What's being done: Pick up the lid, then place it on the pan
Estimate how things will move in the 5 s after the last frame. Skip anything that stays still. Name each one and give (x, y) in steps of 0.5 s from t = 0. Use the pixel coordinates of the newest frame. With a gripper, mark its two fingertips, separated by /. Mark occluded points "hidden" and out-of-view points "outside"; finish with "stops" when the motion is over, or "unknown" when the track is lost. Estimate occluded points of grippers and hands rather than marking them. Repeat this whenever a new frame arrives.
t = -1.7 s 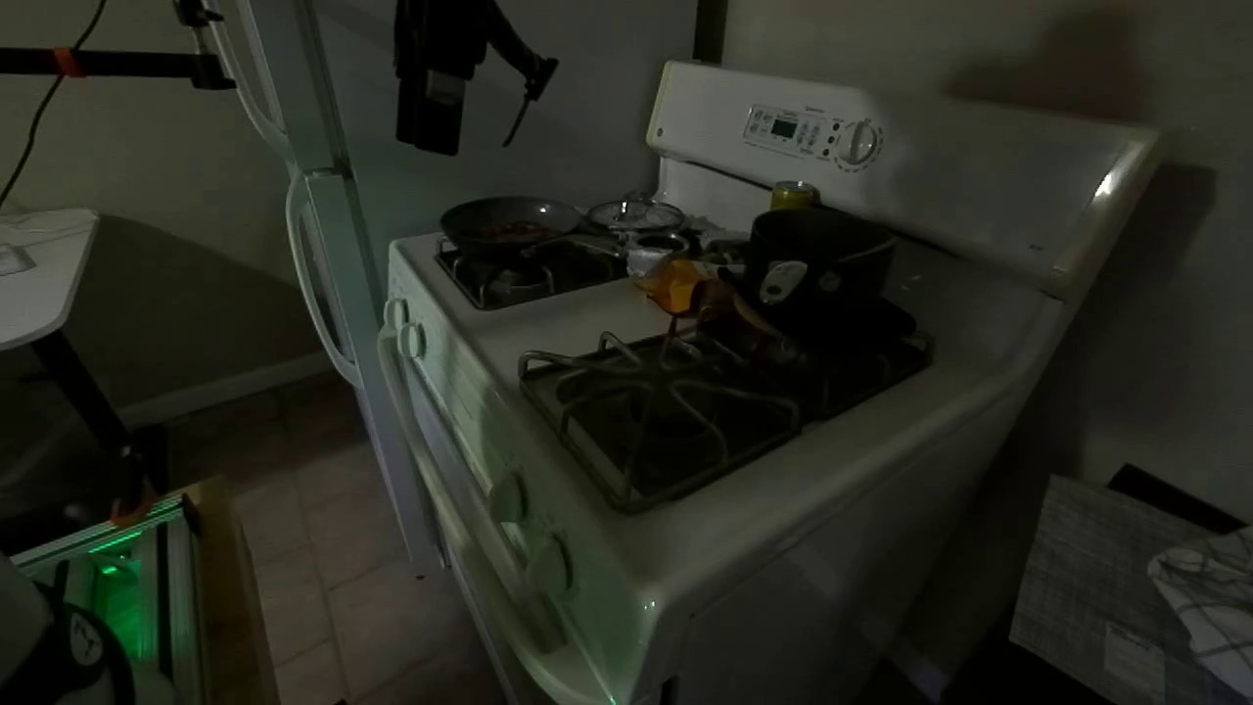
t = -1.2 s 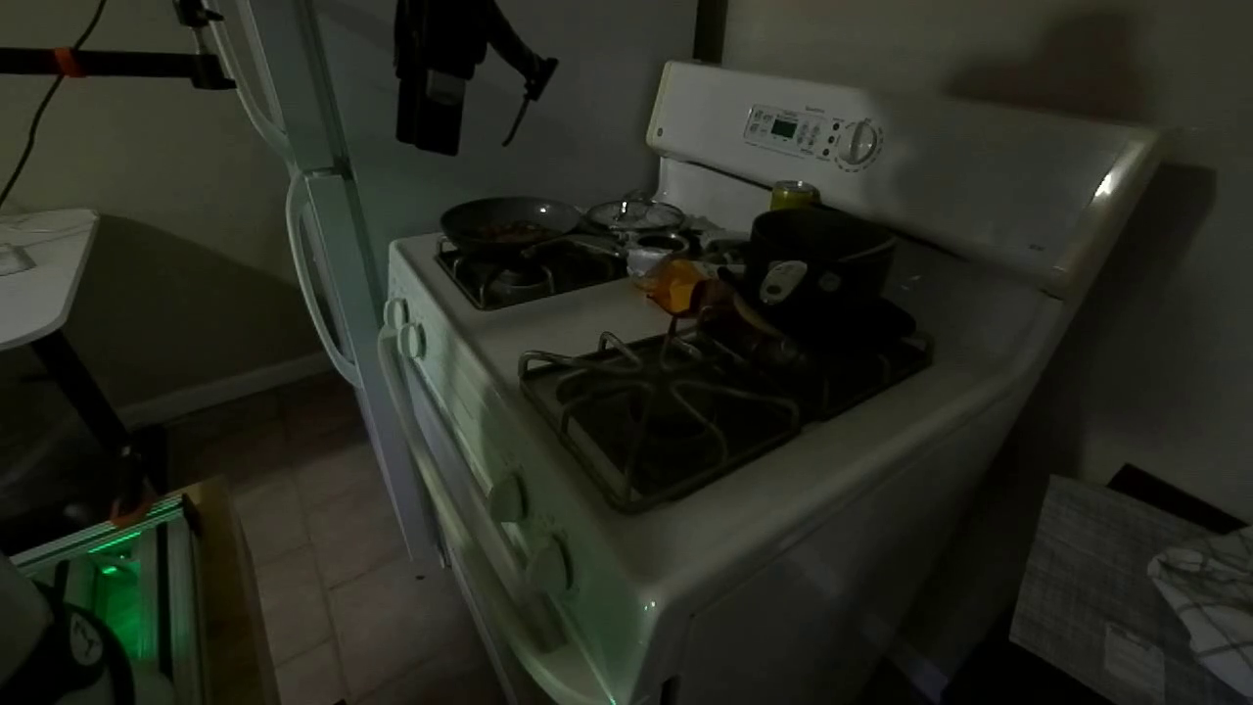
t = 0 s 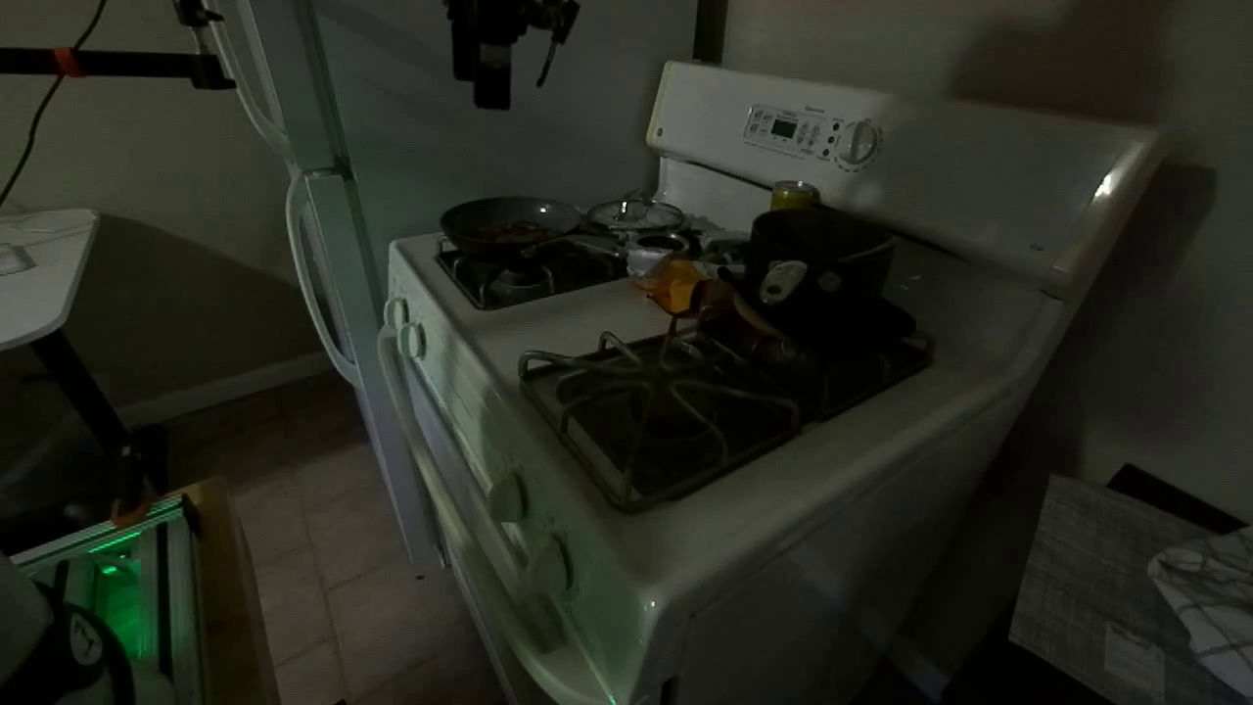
gripper: (496, 108)/(473, 83) (590, 1)/outside (626, 51)/(580, 44) (628, 46)/(582, 39) (633, 123)/(587, 117) (658, 145)/(616, 136) (654, 173)/(612, 169) (649, 195)/(611, 192) (644, 212)/(610, 206) (647, 211)/(618, 204) (636, 214)/(611, 207)

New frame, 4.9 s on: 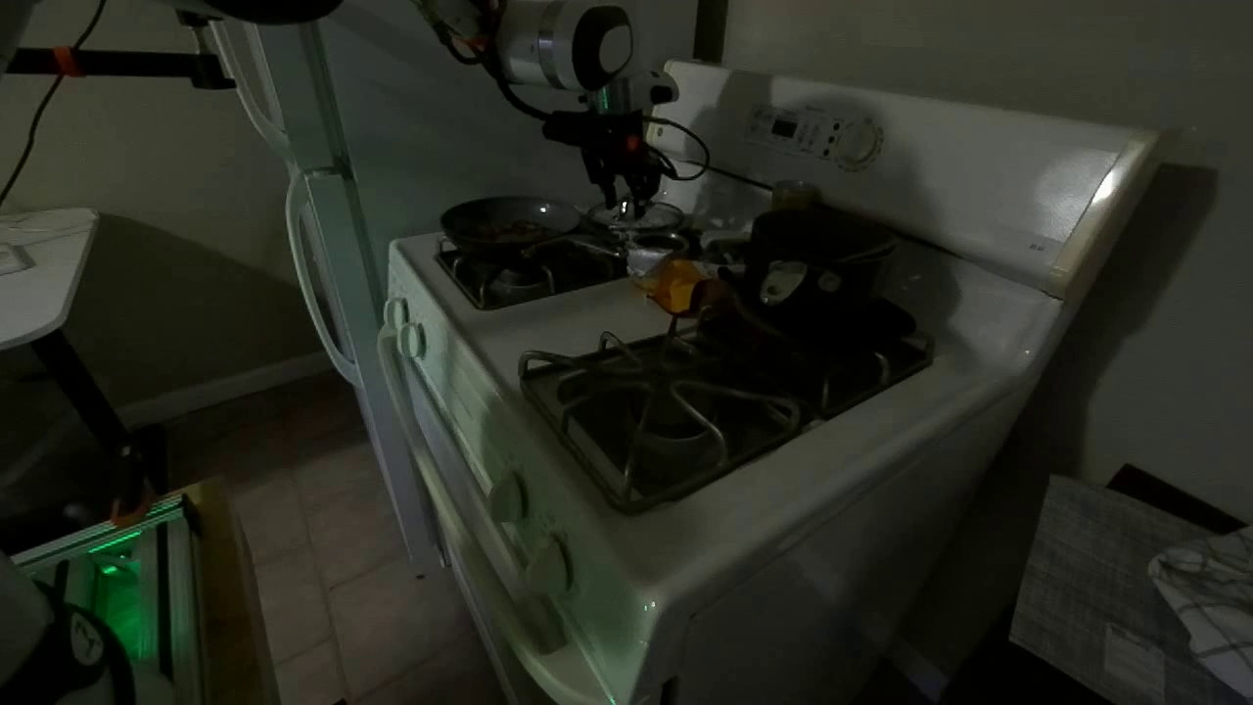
glass lid: (636, 215) (635, 215) (635, 201) (636, 176) (614, 171) (576, 180) (546, 177) (525, 192) (509, 217) stops
gripper: (640, 215)/(614, 208) (628, 210)/(620, 207) (630, 201)/(622, 199) (630, 165)/(620, 164) (624, 163)/(614, 163) (567, 176)/(556, 176) (539, 166)/(527, 167) (514, 183)/(502, 183) (509, 210)/(497, 209) (512, 216)/(500, 215) (514, 223)/(503, 222)

